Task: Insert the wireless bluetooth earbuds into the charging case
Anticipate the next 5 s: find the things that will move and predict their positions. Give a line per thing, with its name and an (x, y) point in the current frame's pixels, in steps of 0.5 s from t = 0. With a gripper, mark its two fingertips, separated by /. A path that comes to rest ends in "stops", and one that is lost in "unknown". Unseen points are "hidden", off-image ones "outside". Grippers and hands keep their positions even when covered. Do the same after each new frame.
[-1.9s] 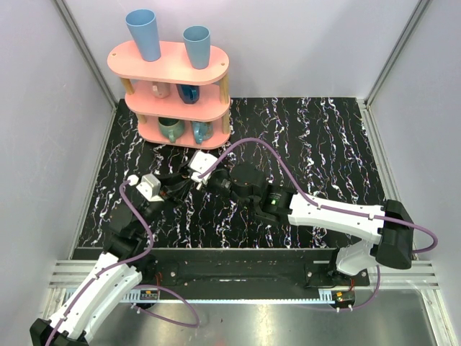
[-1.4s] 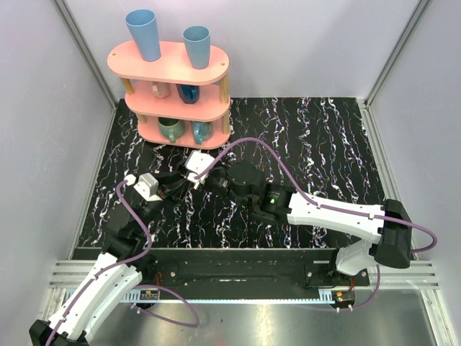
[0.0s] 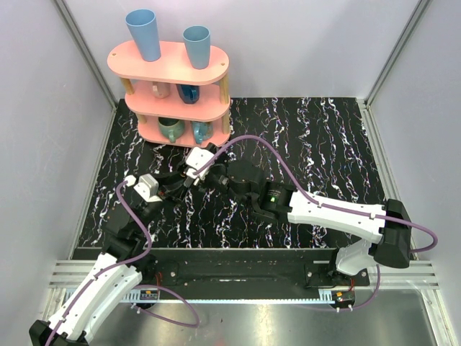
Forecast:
black charging case: (185, 169) (185, 169) (181, 168) (170, 166) (164, 166) stops
left gripper: (181, 171)/(191, 179) (181, 171)/(191, 177) (176, 170)/(188, 176) (164, 167)/(177, 172) (159, 168)/(172, 173) stops
right gripper: (183, 177)/(184, 167) (201, 172)/(202, 160) (233, 168)/(231, 157) (223, 213)/(216, 204) (216, 222)/(206, 213) (211, 226)/(199, 216) (209, 227)/(198, 219) (209, 229)/(198, 220) stops

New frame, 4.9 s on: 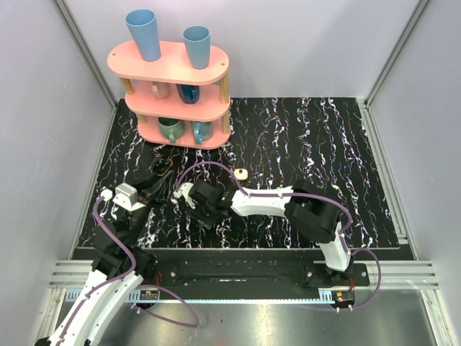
black charging case: (162, 167) (163, 167) (163, 167) (164, 167) (167, 165) (172, 164) (175, 162) (172, 162) stops
black earbud: hidden hidden hidden hidden (211, 171) (196, 155) (182, 153) (169, 165) (165, 166) stops
left gripper: (157, 169)/(171, 174) (158, 169)/(171, 173) (158, 169)/(171, 173) (159, 168)/(173, 173) (162, 167)/(176, 172) (167, 166)/(181, 171) (170, 164)/(185, 169) (167, 164)/(181, 169) stops
right gripper: (208, 228)/(200, 221) (210, 228)/(203, 223) (211, 226)/(207, 223) (212, 219)/(209, 217) (212, 173)/(210, 171) (196, 157)/(197, 154) (182, 155)/(183, 152) (169, 166)/(170, 164) (165, 167)/(165, 164) stops

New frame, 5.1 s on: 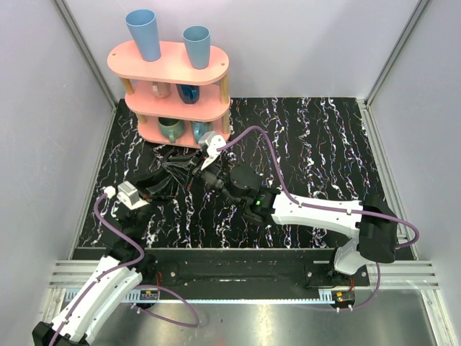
right gripper: (163, 166)/(164, 163) (164, 167)/(164, 164) (165, 167)/(166, 164) (167, 167)/(168, 164) (163, 167)/(164, 164) (162, 167)/(163, 164) (163, 167)/(163, 164) (164, 169)/(166, 165) (163, 174)/(170, 164) (163, 175)/(176, 159) (166, 164)/(184, 146)

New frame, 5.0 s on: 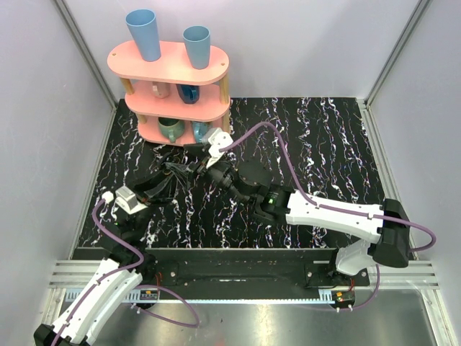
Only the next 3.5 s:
black charging case: (166, 162) (177, 167) (187, 169) (188, 169) (198, 171) (213, 189) (218, 192) (219, 192)
left gripper: (161, 165)/(175, 170) (172, 169)/(186, 174) (181, 171)/(194, 177) (183, 170)/(194, 177) (195, 167)/(199, 176) (215, 183)/(210, 196) (223, 187)/(216, 200) (225, 186)/(217, 200)
right gripper: (166, 164)/(184, 146) (179, 159)/(172, 143) (185, 171)/(175, 156) (188, 171)/(179, 154) (205, 163)/(198, 148) (246, 164)/(242, 150) (245, 175)/(241, 160) (245, 174)/(241, 159)

